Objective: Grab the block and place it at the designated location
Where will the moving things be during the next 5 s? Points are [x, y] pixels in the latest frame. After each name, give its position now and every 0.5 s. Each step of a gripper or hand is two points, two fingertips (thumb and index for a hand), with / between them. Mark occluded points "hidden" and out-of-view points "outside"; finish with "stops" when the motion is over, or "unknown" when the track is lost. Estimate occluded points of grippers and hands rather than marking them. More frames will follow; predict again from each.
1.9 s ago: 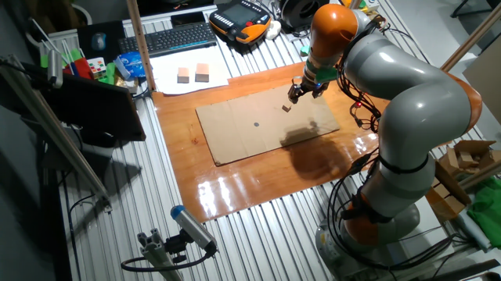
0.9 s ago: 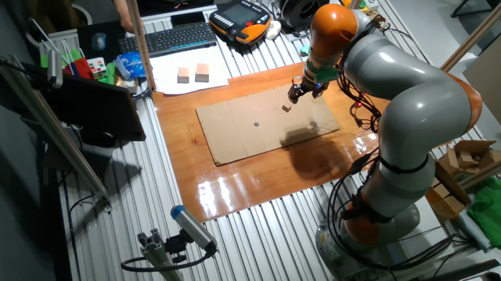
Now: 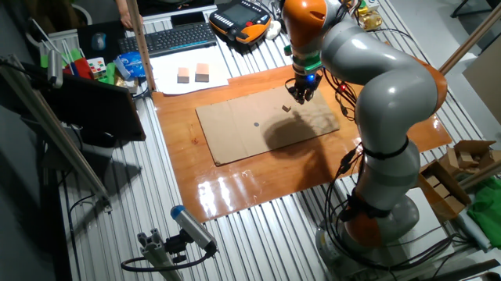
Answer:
gripper: [300, 102]/[306, 99] [303, 101]/[303, 101] [302, 101]/[302, 101] [302, 101]/[302, 101] [300, 100]/[301, 99] [287, 97]/[298, 94] [281, 96]/[295, 93] [280, 99]/[294, 96] [279, 102]/[293, 98] [279, 107]/[292, 101] [279, 109]/[291, 102]

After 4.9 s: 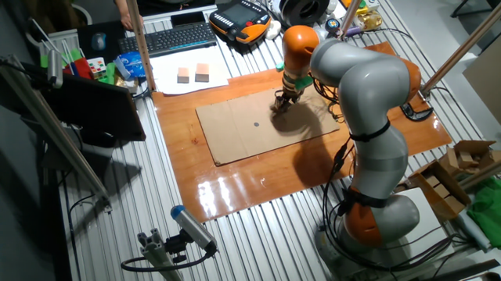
small wooden block: [287, 108] [287, 108] [287, 108] [287, 108] [287, 105] [285, 106] [283, 107] [281, 107] [278, 105] [266, 110] [261, 116]
gripper: [279, 109]/[291, 102] [281, 108]/[292, 101] [282, 108]/[291, 102] [283, 109]/[290, 104] [284, 108]/[288, 104] [283, 106]/[289, 103] [280, 108]/[286, 105] [279, 108]/[286, 106] [276, 107]/[283, 106] [264, 109]/[271, 108] [255, 116]/[262, 115]

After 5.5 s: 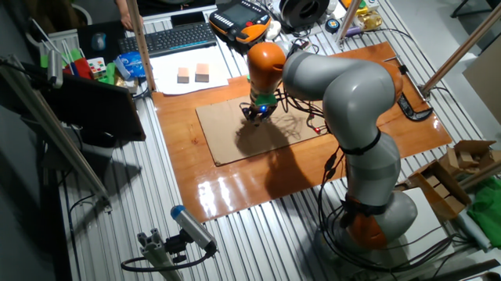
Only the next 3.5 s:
human hand: [142, 24]/[134, 30] [142, 24]/[134, 30] [142, 24]/[134, 30] [142, 24]/[134, 30] [142, 24]/[134, 30] [143, 23]/[135, 29] [147, 19]/[141, 27] [150, 15]/[146, 26]
gripper: [253, 120]/[260, 118] [253, 123]/[259, 122] [254, 124]/[260, 123] [254, 125]/[261, 123] [253, 125]/[260, 123] [253, 122]/[262, 120] [256, 120]/[264, 119] [270, 117]/[270, 117]

